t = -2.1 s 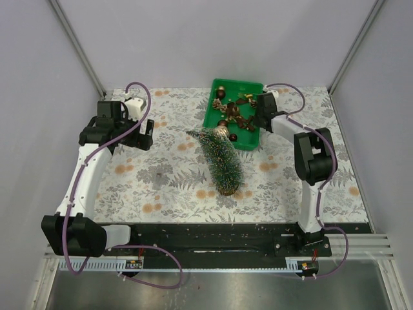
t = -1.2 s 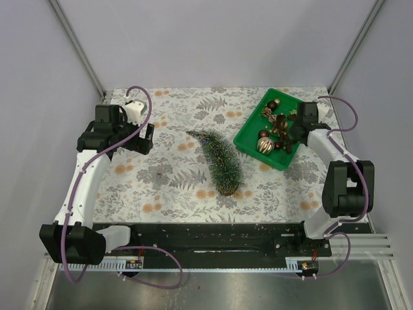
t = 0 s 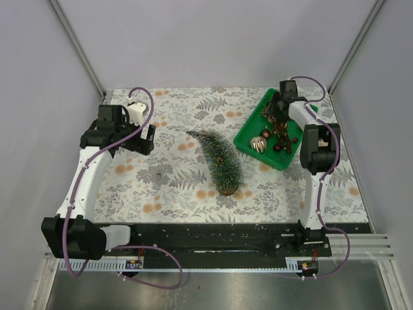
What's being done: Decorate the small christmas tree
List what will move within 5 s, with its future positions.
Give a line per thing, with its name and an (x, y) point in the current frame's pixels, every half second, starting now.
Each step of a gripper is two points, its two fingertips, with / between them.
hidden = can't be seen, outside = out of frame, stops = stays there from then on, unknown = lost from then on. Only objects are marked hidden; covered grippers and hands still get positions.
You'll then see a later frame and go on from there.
robot's right gripper: (267, 115)/(278, 119) (268, 123)/(279, 127) (270, 116)/(280, 119) (272, 123)/(278, 125) (271, 120)/(279, 123) (273, 119)/(277, 120) (272, 119)/(281, 121) (272, 107)/(281, 110) (272, 113)/(281, 116) (278, 117)/(287, 119) (279, 115)/(286, 118)

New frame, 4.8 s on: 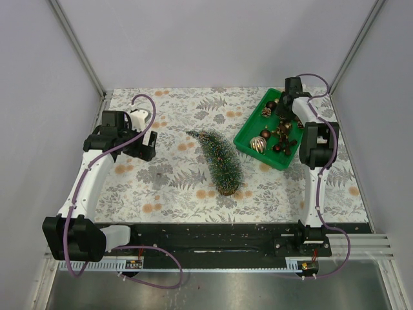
brown ribbon garland with gold berries: (283, 132) (283, 132) (269, 117) (262, 130) (266, 117) (245, 109) (261, 111) (258, 116) (251, 118) (246, 123) (229, 134)
robot's left gripper: (135, 146)/(155, 154) (135, 147)/(155, 154) (141, 143)/(160, 150) (149, 142)/(167, 150) (148, 141)/(166, 150) (143, 115)/(162, 127) (171, 109)/(182, 133) (215, 97)/(223, 124) (242, 112)/(243, 137) (238, 128)/(238, 132) (215, 145)/(215, 147)
robot's right gripper: (279, 116)/(287, 118) (279, 116)/(286, 118) (272, 103)/(278, 107) (271, 118)/(276, 121) (271, 98)/(276, 101) (265, 75)/(270, 75) (270, 75)/(272, 74) (269, 82)/(270, 81) (269, 87)/(270, 85) (267, 91)/(267, 89) (262, 99)/(264, 98)

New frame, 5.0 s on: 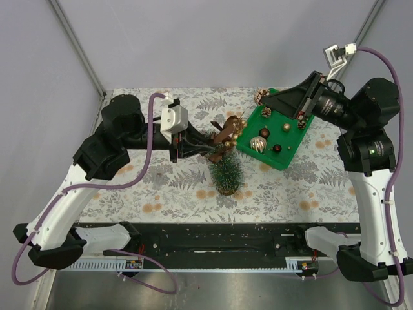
brown ribbon garland with gold berries: (229, 134) (231, 141) (223, 139) (221, 144) (222, 143) (223, 143) (228, 146) (233, 146) (226, 150) (224, 148) (223, 148)
robot's left gripper: (215, 144)/(215, 147) (214, 154)/(214, 154) (202, 155)/(203, 156) (200, 155)/(200, 156) (196, 139)/(201, 148) (199, 132)/(206, 146) (201, 132)/(207, 145) (202, 132)/(209, 145) (202, 131)/(208, 144) (190, 124)/(204, 148) (183, 133)/(197, 156)
robot's right gripper: (262, 98)/(264, 97) (260, 105)/(263, 104) (248, 102)/(250, 102) (237, 112)/(239, 112) (234, 115)/(236, 115) (231, 122)/(233, 123) (227, 134)/(229, 134) (228, 140)/(231, 141) (234, 140)/(244, 141) (252, 136)/(269, 135) (257, 127)/(276, 130)

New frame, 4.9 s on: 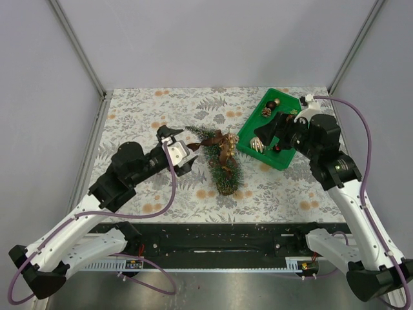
glossy dark brown bauble: (277, 148) (277, 148) (277, 148) (277, 148) (276, 148) (277, 137) (274, 130) (263, 141) (250, 149) (248, 150) (247, 152)
robot's left gripper: (183, 131)/(198, 154) (174, 139)/(191, 160) (174, 142)/(192, 161) (174, 141)/(192, 160) (174, 138)/(192, 157) (173, 134)/(191, 154) (177, 136)/(195, 156) (187, 138)/(202, 159) (193, 139)/(204, 161) (197, 140)/(206, 160) (201, 143)/(207, 157)
robot's right gripper: (256, 130)/(274, 132) (270, 134)/(289, 143) (271, 141)/(288, 146) (271, 145)/(285, 149) (274, 148)/(282, 150) (275, 134)/(284, 138) (269, 124)/(277, 128) (259, 136)/(265, 139) (244, 144)/(250, 146) (242, 150)/(248, 153) (243, 147)/(249, 150)

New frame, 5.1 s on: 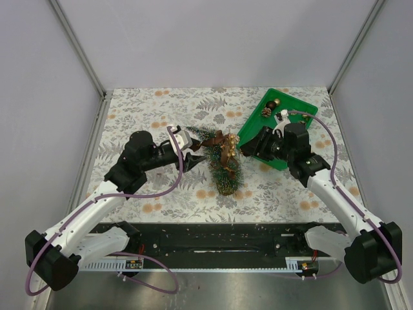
glossy dark brown bauble: (246, 152) (243, 154) (246, 159) (246, 156) (245, 158) (247, 162) (247, 167) (245, 171) (245, 164) (243, 163) hidden
robot's right gripper: (241, 148)/(247, 150) (238, 150)/(244, 152) (241, 155)/(248, 157) (241, 151)/(248, 153) (238, 154)/(245, 156) (243, 157)/(251, 159) (244, 162)/(252, 164) (237, 170)/(245, 171) (241, 157)/(249, 157) (239, 158)/(247, 158) (228, 162)/(236, 161)

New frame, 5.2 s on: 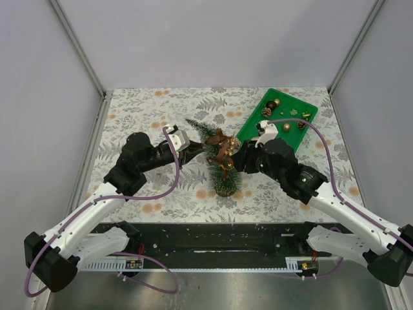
robot's left gripper: (204, 146)/(205, 149) (204, 146)/(205, 148) (204, 146)/(205, 148) (204, 146)/(205, 149) (204, 146)/(205, 149) (204, 146)/(205, 149) (194, 142)/(201, 158) (185, 147)/(196, 170) (180, 147)/(192, 171) stops
robot's right gripper: (230, 158)/(239, 157) (236, 154)/(245, 153) (237, 155)/(246, 155) (240, 159)/(249, 159) (239, 160)/(250, 160) (241, 159)/(255, 160) (250, 145)/(268, 147) (276, 115)/(293, 122) (282, 127)/(296, 132) (281, 124)/(293, 128) (283, 126)/(290, 128)

